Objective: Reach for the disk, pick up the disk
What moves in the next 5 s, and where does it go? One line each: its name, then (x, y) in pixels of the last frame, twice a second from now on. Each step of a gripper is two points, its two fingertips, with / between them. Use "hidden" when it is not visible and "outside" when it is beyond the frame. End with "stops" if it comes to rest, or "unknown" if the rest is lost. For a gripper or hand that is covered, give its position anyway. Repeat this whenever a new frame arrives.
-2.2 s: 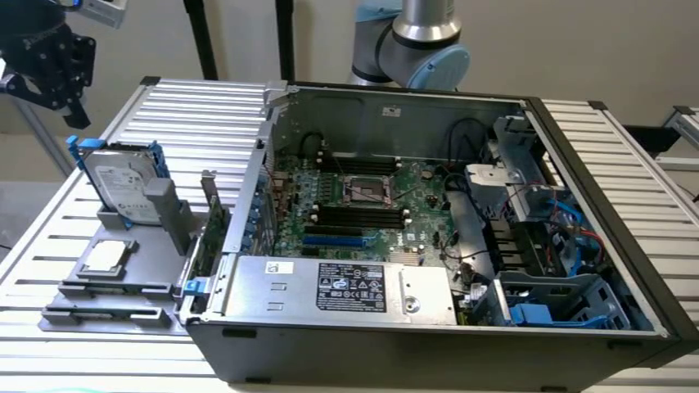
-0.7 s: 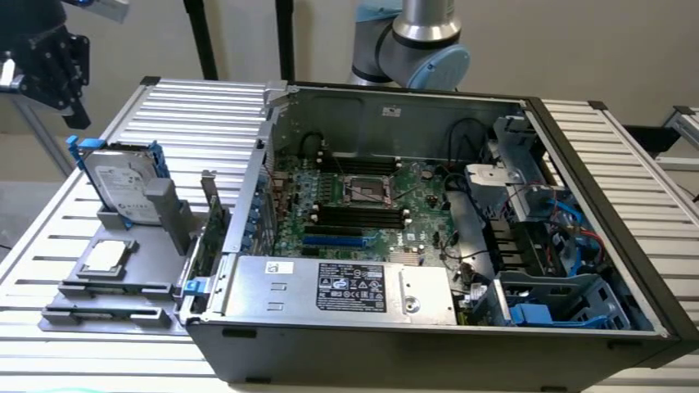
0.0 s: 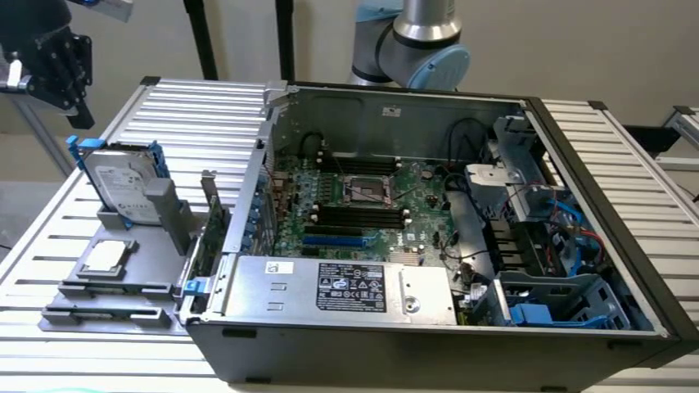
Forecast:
gripper: (85, 126)/(85, 127) (87, 125)/(84, 129) (90, 120)/(80, 133) (93, 116)/(76, 137) (96, 121)/(79, 141) (99, 126)/(83, 147) (102, 131)/(86, 152) (105, 136)/(90, 157) (107, 141)/(92, 162) (108, 145)/(94, 166) (108, 148)/(94, 169)

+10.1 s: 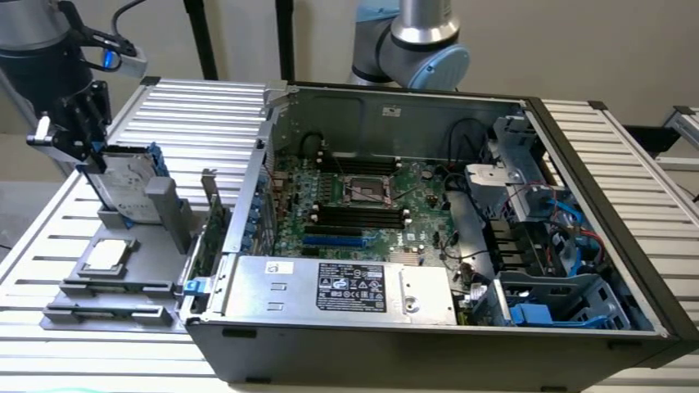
hard disk in blue caddy: (129, 184) (129, 184) (129, 184) (128, 181) (125, 174) (123, 168) (121, 162) (116, 151) (113, 136) (113, 122) (115, 108)
gripper: (105, 161)/(98, 172) (105, 161)/(98, 172) (105, 161)/(98, 172) (105, 160)/(97, 171) (102, 156)/(95, 167) (98, 148)/(90, 159) (92, 135)/(83, 146) (85, 120)/(77, 131) (81, 105)/(72, 116) (82, 89)/(72, 100) (86, 72)/(77, 83)

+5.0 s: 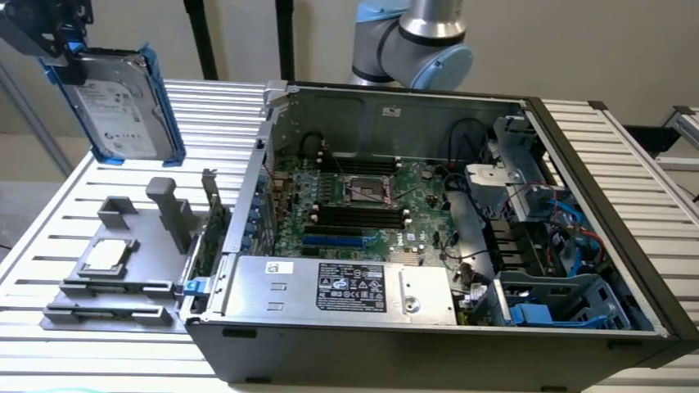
hard disk in blue caddy: (115, 108) (123, 92) (132, 79) (145, 68) (161, 62) (181, 61) (201, 61) (222, 61) (243, 67) (265, 72) (283, 76)
gripper: (86, 72)/(77, 83) (92, 54)/(82, 64) (103, 39)/(93, 50) (116, 27)/(107, 38) (131, 15)/(122, 25) (150, 10)/(141, 20) (171, 11)/(163, 22) (193, 16)/(186, 27) (215, 21)/(209, 32) (238, 26)/(233, 38) (258, 32)/(254, 44)

